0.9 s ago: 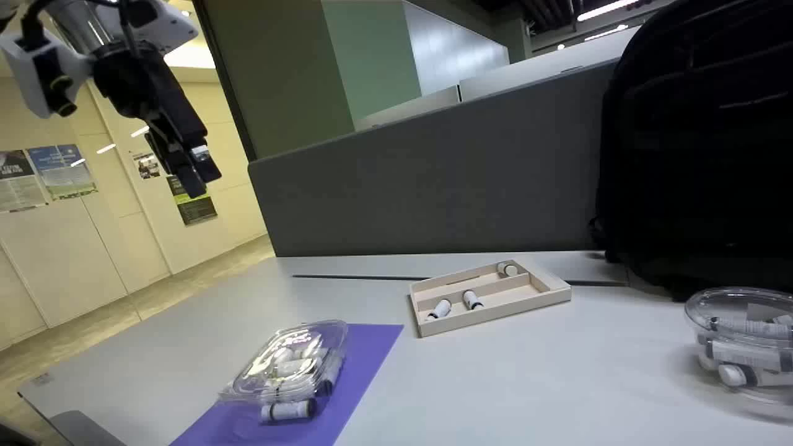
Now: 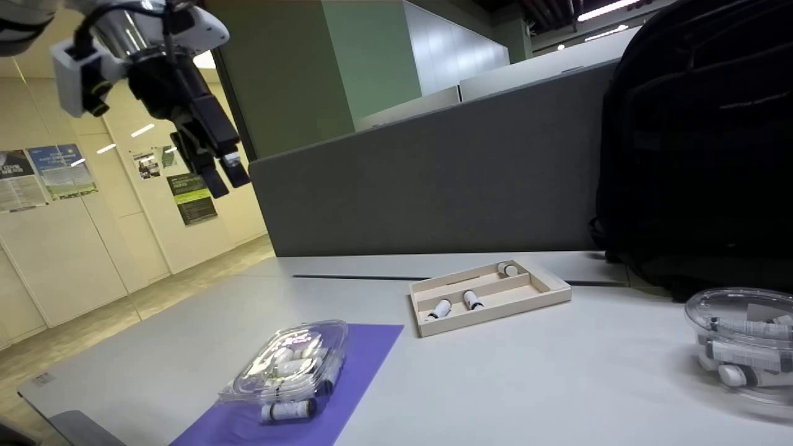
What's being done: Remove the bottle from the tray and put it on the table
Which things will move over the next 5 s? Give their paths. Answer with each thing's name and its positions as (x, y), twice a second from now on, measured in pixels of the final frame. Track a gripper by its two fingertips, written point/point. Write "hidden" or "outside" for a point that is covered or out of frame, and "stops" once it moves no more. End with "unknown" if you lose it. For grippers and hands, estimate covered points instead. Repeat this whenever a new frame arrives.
black two-finger gripper: (222, 195)/(243, 183) (289, 200)/(326, 198) (330, 205)/(368, 206) (347, 213)/(385, 215) (385, 239)/(424, 242) (401, 264)/(443, 263) (408, 284)/(451, 283) (413, 299)/(455, 297) (421, 305)/(457, 304) (430, 311)/(458, 310) (435, 307)/(451, 308)

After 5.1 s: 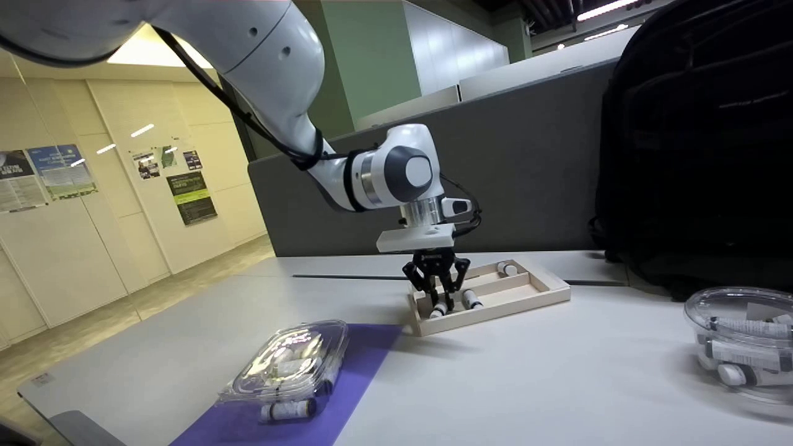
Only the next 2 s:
small white bottle with dark cap: (440, 308) (418, 276) (395, 289) (374, 305) (368, 331)
black two-finger gripper: (436, 306)/(450, 307) (413, 273)/(427, 275) (390, 286)/(403, 287) (367, 302)/(382, 303) (357, 320)/(379, 318)

